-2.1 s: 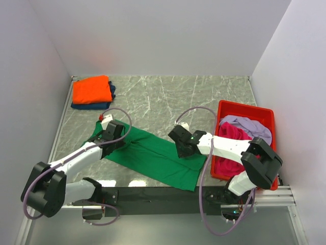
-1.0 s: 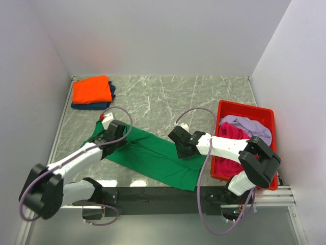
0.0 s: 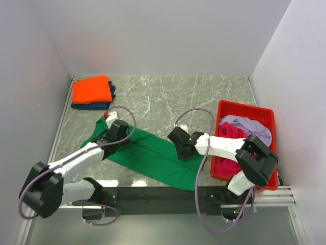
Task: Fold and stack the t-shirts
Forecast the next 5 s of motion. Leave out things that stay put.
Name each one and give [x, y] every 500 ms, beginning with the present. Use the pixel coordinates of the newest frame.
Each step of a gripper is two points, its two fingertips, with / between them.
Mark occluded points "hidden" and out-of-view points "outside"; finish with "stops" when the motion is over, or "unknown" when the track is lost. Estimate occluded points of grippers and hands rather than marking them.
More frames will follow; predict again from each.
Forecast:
robot's left gripper: [125, 138]/[127, 137] [124, 145]/[126, 144] [124, 149]/[125, 149] [123, 150]/[127, 149] [106, 127]/[109, 125] [102, 123]/[105, 121] [101, 122]/[105, 119] [105, 119]/[105, 119] [106, 111]/[106, 111] [105, 113]/[110, 111] [103, 112]/[109, 109]

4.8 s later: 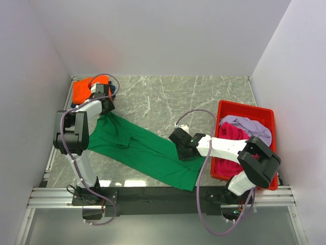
robot's left gripper: [103, 113]/[110, 109] [103, 118]/[109, 116] [99, 132]/[104, 128] [97, 136]/[102, 132] [97, 135]/[101, 131] [99, 138]/[104, 134] [101, 136]/[101, 136] [99, 134]/[99, 134] [98, 138]/[98, 138] [92, 144]/[101, 136] [108, 138]/[119, 130]

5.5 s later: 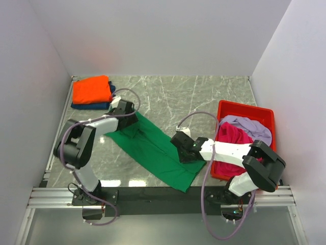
green t-shirt: [155, 150] [163, 147] [165, 144] [165, 144] [162, 140] [160, 134] [159, 127] [158, 124] stops
robot's left gripper: [123, 126]/[134, 120] [144, 115]/[156, 112] [152, 110]/[164, 108] [146, 108]/[159, 106] [146, 106]/[158, 104] [151, 98]/[162, 95] [151, 91]/[162, 89] [142, 84]/[156, 81] [135, 143]/[148, 140] [129, 160]/[142, 156] [128, 165]/[141, 162]
robot's right gripper: [182, 159]/[184, 159] [180, 169]/[182, 168] [179, 171]/[181, 170] [184, 172]/[186, 172] [181, 172]/[183, 172] [171, 165]/[173, 165] [169, 155]/[171, 155] [177, 153]/[181, 152] [184, 166]/[188, 165] [180, 167]/[185, 167] [179, 168]/[184, 167]

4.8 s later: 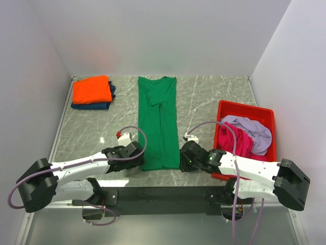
robot's left gripper: [128, 164]/[142, 160] [129, 166]/[143, 163] [127, 170]/[141, 167] [128, 171]/[141, 168] [134, 172]/[145, 170] [134, 172]/[144, 170] [134, 173]/[142, 171] [135, 171]/[142, 169] [136, 169]/[142, 168] [138, 169]/[139, 169] [143, 169]/[143, 169]
robot's right gripper: [180, 168]/[184, 167] [179, 169]/[184, 168] [179, 169]/[183, 168] [179, 169]/[184, 168] [179, 167]/[184, 167] [177, 168]/[182, 167] [178, 168]/[178, 168] [177, 167]/[177, 167] stops

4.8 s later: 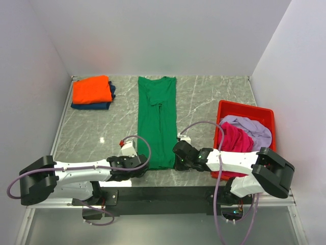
green t-shirt: [158, 124] [159, 129] [159, 131] [159, 128] [159, 122] [159, 118] [159, 115] stops
robot's left gripper: [141, 169]/[141, 169] [144, 176]/[144, 176] [147, 179]/[147, 179] [147, 162]/[147, 162] [146, 144]/[146, 144] [143, 129]/[143, 129] [144, 118]/[144, 118] [144, 117]/[144, 117] [137, 111]/[148, 106] [158, 132]/[170, 131] [163, 139]/[174, 138]
robot's right gripper: [175, 167]/[175, 167] [179, 175]/[179, 175] [181, 176]/[181, 176] [179, 164]/[179, 164] [176, 142]/[176, 142] [175, 124]/[175, 124] [176, 117]/[176, 117] [176, 117]/[176, 117] [176, 113]/[182, 113] [169, 117]/[173, 117] [168, 125]/[172, 124]

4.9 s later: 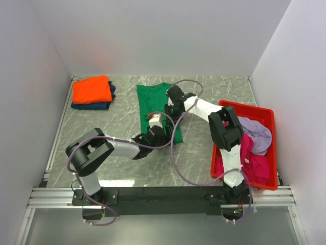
green t-shirt: [159, 114] [160, 119] [160, 125] [160, 128] [160, 128] [159, 128] [159, 128] [159, 128] [158, 129] [157, 136] [162, 150]
robot's left gripper: [163, 138]/[174, 138] [162, 144]/[173, 144] [160, 153]/[173, 153] [142, 151]/[157, 149] [130, 155]/[144, 152] [132, 156]/[143, 153] [133, 157]/[142, 155] [139, 156]/[144, 155] [141, 158]/[141, 158] [141, 168]/[141, 168] [144, 183]/[144, 183]
robot's right gripper: [168, 125]/[171, 125] [171, 118]/[175, 118] [176, 123]/[181, 123] [178, 143]/[184, 142] [176, 153]/[182, 152] [176, 157]/[182, 157] [178, 157]/[178, 157] [177, 157]/[177, 157] [177, 157]/[177, 157] [179, 167]/[179, 167] [182, 183]/[182, 183]

